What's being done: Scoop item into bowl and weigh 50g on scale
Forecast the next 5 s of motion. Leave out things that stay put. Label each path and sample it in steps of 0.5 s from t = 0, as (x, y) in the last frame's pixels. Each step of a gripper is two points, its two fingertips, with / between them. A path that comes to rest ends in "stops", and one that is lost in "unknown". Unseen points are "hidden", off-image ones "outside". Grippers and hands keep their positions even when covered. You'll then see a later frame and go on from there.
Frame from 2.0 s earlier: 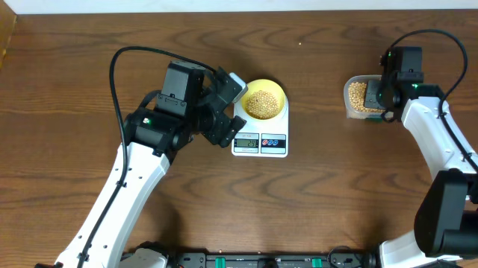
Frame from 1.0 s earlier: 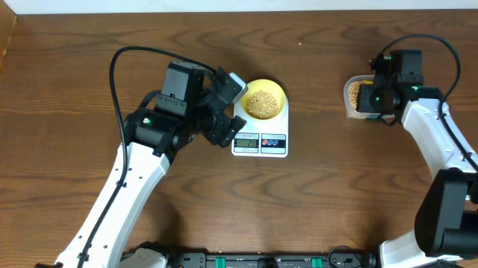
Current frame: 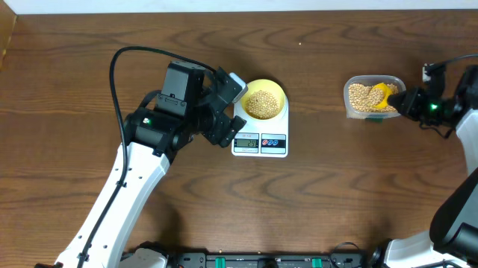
yellow measuring scoop: (386, 96) (388, 89) (386, 82) (358, 77) (315, 77) (290, 82) (283, 82) (278, 85) stops
robot's right gripper: (390, 99)/(390, 99) (399, 93)/(399, 93) (397, 87)/(397, 87) (364, 81)/(364, 81) (323, 79)/(323, 79) (299, 84)/(299, 84) (290, 84)/(290, 84) (284, 86)/(284, 86) stops

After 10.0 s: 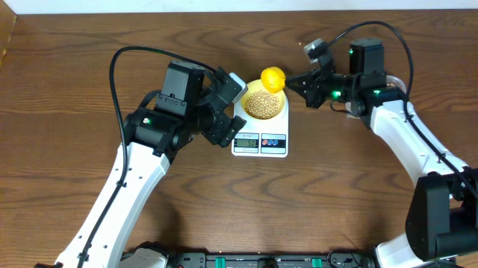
yellow measuring scoop: (279, 80) (323, 65) (379, 65) (384, 66) (380, 76) (379, 82) (385, 90) (387, 94) (388, 96) stops
robot's right gripper: (288, 81)/(288, 81) (336, 66)/(336, 66) (388, 69)/(388, 69) (396, 71)/(396, 71) (384, 85)/(384, 85) (385, 87)/(385, 87) (389, 89)/(389, 89) (395, 93)/(400, 97) (385, 87)/(410, 104) (382, 109)/(413, 119) (386, 112)/(419, 118)

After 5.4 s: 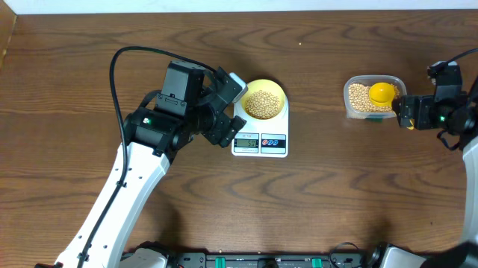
robot's left gripper: (220, 100)/(244, 123) (220, 100)/(244, 123) (220, 100)/(244, 123) (220, 100)/(244, 123) (220, 100)/(244, 123) (220, 100)/(244, 123) (220, 100)/(244, 123) (220, 103)/(243, 125) (219, 106)/(242, 128) (214, 115)/(237, 139) (212, 119)/(237, 144)

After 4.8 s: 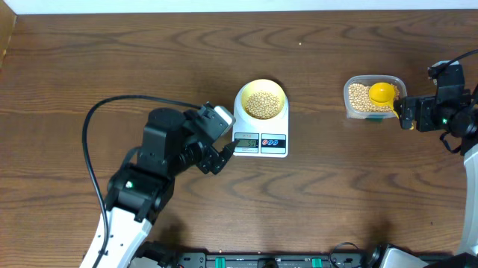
robot's left gripper: (213, 117)/(237, 141) (210, 126)/(235, 150) (205, 135)/(232, 155) (198, 140)/(226, 158) (188, 140)/(219, 156) (172, 143)/(204, 155) (148, 151)/(179, 151) (143, 152)/(173, 149) stops

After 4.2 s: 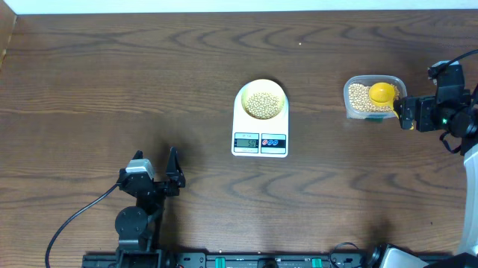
robot's right gripper: (396, 104)/(436, 99) (396, 104)/(436, 99) (396, 104)/(436, 99) (396, 104)/(436, 99) (396, 104)/(436, 99) (397, 102)/(439, 96) (377, 101)/(424, 84) (377, 120)/(430, 101) (370, 131)/(425, 114) (360, 146)/(413, 133) (353, 149)/(401, 136)

